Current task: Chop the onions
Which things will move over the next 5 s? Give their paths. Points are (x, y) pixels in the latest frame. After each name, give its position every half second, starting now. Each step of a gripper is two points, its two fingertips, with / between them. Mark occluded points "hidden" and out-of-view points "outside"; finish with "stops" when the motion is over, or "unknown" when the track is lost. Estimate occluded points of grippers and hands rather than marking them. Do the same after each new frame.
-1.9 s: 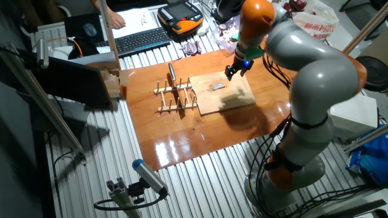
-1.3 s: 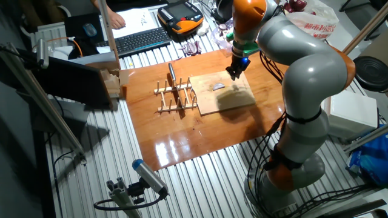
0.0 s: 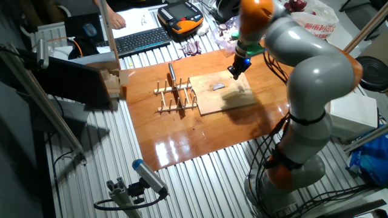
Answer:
gripper: (234, 79)/(234, 79) (233, 79)/(233, 79) (229, 76)/(229, 76) (218, 71)/(218, 71) (208, 77)/(208, 77) (199, 79)/(199, 79) (190, 81)/(192, 80) (180, 84)/(185, 83) (175, 86)/(180, 85) (173, 88)/(178, 87) (173, 89)/(178, 88)

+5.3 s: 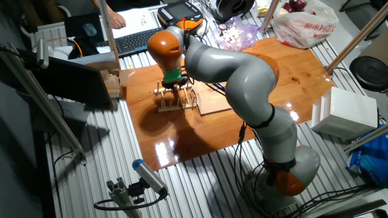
steel kitchen knife: (176, 87) (176, 87) (177, 87) (179, 82) (184, 79) (193, 76) (202, 76) (211, 78) stops
gripper: (174, 90)/(179, 88) (175, 90)/(180, 89) (178, 90)/(178, 90) (178, 86)/(178, 86) (183, 84)/(183, 83) (192, 78)/(193, 77) (201, 77)/(201, 77) (210, 80)/(211, 80) stops

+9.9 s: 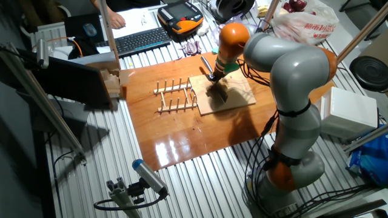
steel kitchen knife: (215, 81) (217, 78) (217, 77) (216, 77) (214, 79) (214, 79) (214, 73) (214, 74) (213, 76) stops
gripper: (214, 83)/(214, 83) (215, 81)/(216, 80) (214, 79)/(214, 78) (214, 79)/(215, 79) (213, 82)/(214, 82) (212, 79)/(212, 79) (213, 75)/(214, 75) (213, 77)/(214, 76) (213, 78)/(213, 78) (213, 80)/(213, 80) (212, 82)/(212, 82)

